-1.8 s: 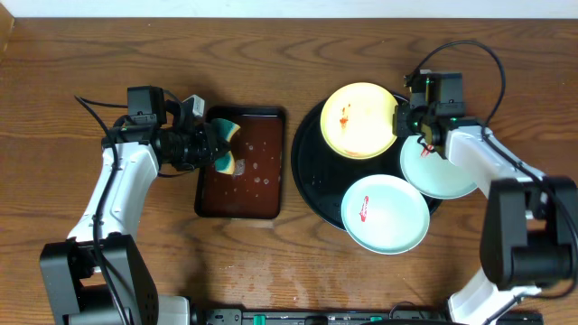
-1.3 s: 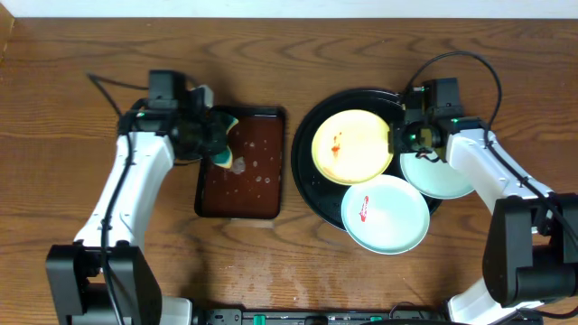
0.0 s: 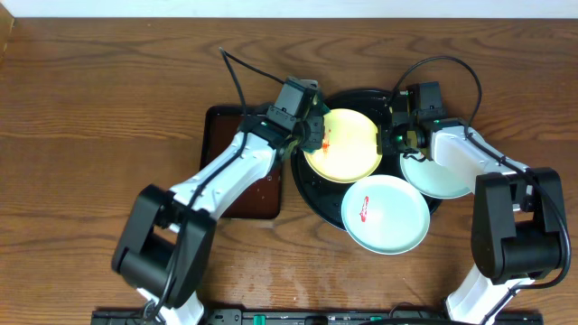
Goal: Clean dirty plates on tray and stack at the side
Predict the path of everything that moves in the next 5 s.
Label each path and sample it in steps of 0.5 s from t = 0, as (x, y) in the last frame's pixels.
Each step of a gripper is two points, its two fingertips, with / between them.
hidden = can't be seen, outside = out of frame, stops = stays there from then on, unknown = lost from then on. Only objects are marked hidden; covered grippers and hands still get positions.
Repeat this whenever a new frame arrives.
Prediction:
yellow and green sponge: (316, 126) (319, 131) (322, 135) (335, 137) (340, 131) (333, 130) (343, 144) (344, 146) (336, 145) stops
robot's left gripper: (310, 126)/(313, 126) (317, 131)/(320, 131) (320, 138)/(323, 139) (343, 142)/(345, 142) (347, 124)/(349, 124) (328, 127)/(330, 128) (345, 148)/(347, 149) (342, 147)/(347, 148) (329, 148)/(344, 151) (334, 149)/(336, 149) (335, 139)/(338, 140)

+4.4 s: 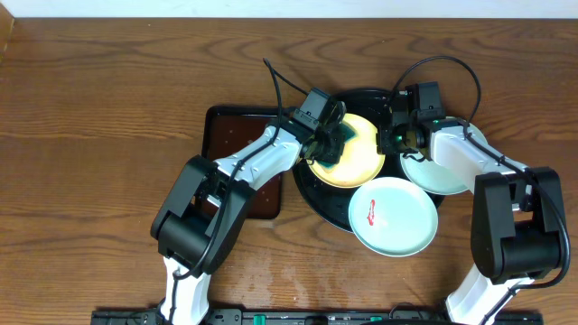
yellow plate: (346, 151) (344, 150) (342, 150) (341, 151) (341, 151) (341, 150) (341, 150) (341, 147) (343, 137) (349, 135) (349, 146)
yellow and green sponge: (334, 144) (335, 142) (334, 141) (340, 156) (350, 160) (304, 155) (259, 151) (230, 148) (229, 148) (240, 140) (282, 129)
robot's left gripper: (332, 148)/(340, 150) (335, 142)/(338, 142) (323, 137)/(326, 138) (338, 163)/(343, 165) (349, 164)/(354, 164) (275, 119)/(281, 118) (229, 143)/(235, 142) (229, 145)/(232, 144) (226, 144)/(229, 144) (229, 140)/(232, 139) (287, 115)/(290, 115)
robot's right gripper: (379, 139)/(379, 139) (379, 139)/(379, 139) (376, 140)/(376, 140) (376, 140)/(376, 140) (376, 140)/(376, 140) (372, 142)/(379, 141) (375, 141)/(375, 141) (375, 141)/(375, 141) (382, 121)/(382, 121) (392, 125)/(392, 125) (383, 142)/(383, 142)

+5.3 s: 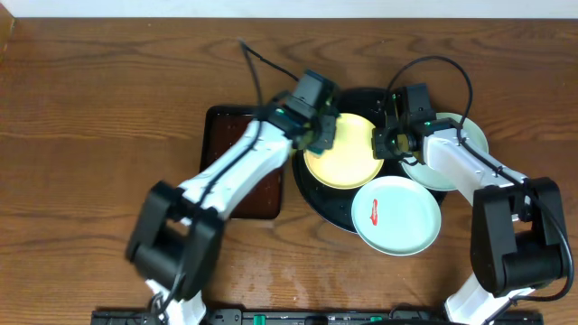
yellow and green sponge: (322, 133) (330, 152) (331, 152) (333, 152) (334, 151) (332, 132) (331, 133) (333, 143) (338, 158) (340, 170) (329, 149)
mint plate with short red smear: (444, 152) (444, 152) (444, 152) (444, 152) (444, 152) (444, 152) (443, 147) (441, 140) (436, 133) (433, 126) (433, 126)
mint plate with long red smear: (396, 216) (396, 216) (396, 216) (396, 216) (396, 216) (396, 216) (401, 214) (406, 210) (412, 206) (417, 202) (417, 202)
robot's left gripper: (320, 131)/(323, 131) (312, 136)/(341, 139) (316, 143)/(339, 146) (318, 149)/(336, 152) (328, 149)/(331, 149) (325, 128)/(327, 128) (322, 126)/(324, 126) (328, 144)/(330, 145) (336, 167)/(338, 168) (338, 171)/(340, 171) (320, 148)/(322, 149)

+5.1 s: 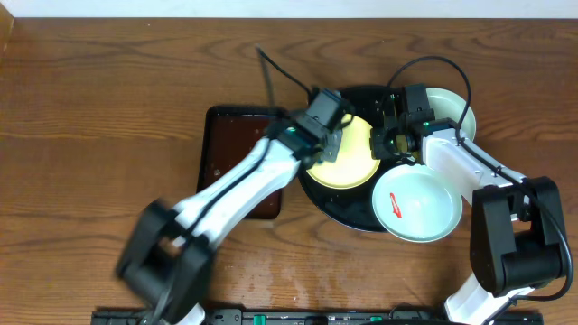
yellow plate: (340, 151) (340, 152) (335, 122) (283, 119) (267, 104) (260, 97) (265, 110) (412, 88) (532, 112) (521, 164) (521, 164)
yellow and green sponge: (327, 141) (226, 170) (181, 181) (178, 181) stops
robot's left gripper: (318, 133)/(320, 133) (214, 158)/(217, 157) (169, 171)/(174, 169) (167, 172)/(172, 170) (164, 173)/(169, 171) stops
robot's right gripper: (377, 143)/(377, 143) (377, 143)/(377, 143) (374, 108)/(374, 108) (320, 100)/(320, 100) (276, 87)/(276, 87) (280, 77)/(280, 77) (291, 96)/(291, 96) (462, 81)/(462, 81) outside (552, 183)/(562, 197) (521, 116)/(546, 129)

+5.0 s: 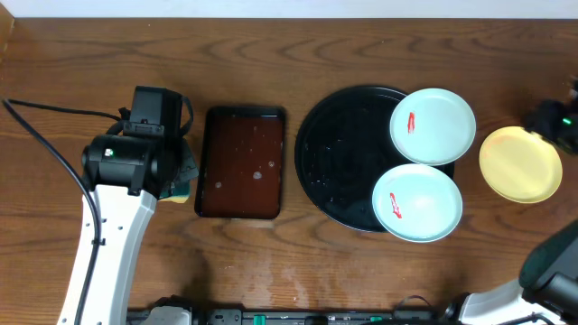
yellow and green sponge: (175, 181) (189, 193) (155, 195) (155, 195) (155, 195) (155, 195) (153, 195) (160, 199) (165, 201) stops
mint plate with short red smear: (433, 126) (433, 126) (435, 126) (412, 110) (380, 128) (362, 139) stops
robot's left gripper: (160, 173)/(170, 169) (160, 173)/(170, 169) (161, 173)/(172, 169) (150, 171)/(171, 162) (123, 186)/(147, 170) (118, 214)/(145, 193) (111, 210)/(138, 185) (130, 211)/(152, 191) (141, 212)/(161, 186) (140, 211)/(165, 182) (148, 223)/(159, 214)
robot's right gripper: (521, 116)/(546, 129) (479, 110)/(498, 114) (472, 123)/(473, 124) (452, 114)/(452, 114) (405, 131)/(405, 131) (398, 132)/(400, 132) (392, 131)/(407, 131) (395, 113)/(410, 114) (396, 108)/(424, 112) (404, 106)/(440, 114) (404, 106)/(440, 114)

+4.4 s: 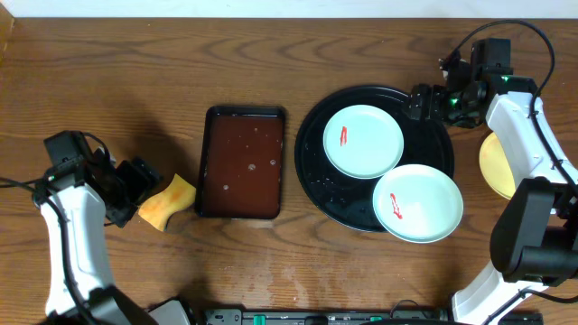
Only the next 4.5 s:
yellow and green sponge: (167, 201) (167, 201) (167, 201) (168, 200) (163, 188) (163, 189) (163, 190) (145, 182) (149, 192) (156, 201)
robot's left gripper: (137, 207)/(160, 178) (146, 226)/(165, 209) (165, 231)/(169, 227) (158, 225)/(164, 218) (127, 197)/(138, 184) (126, 206)/(144, 183) (143, 218)/(153, 196) (147, 203)/(147, 202) (137, 185)/(138, 184) (130, 197)/(156, 175)

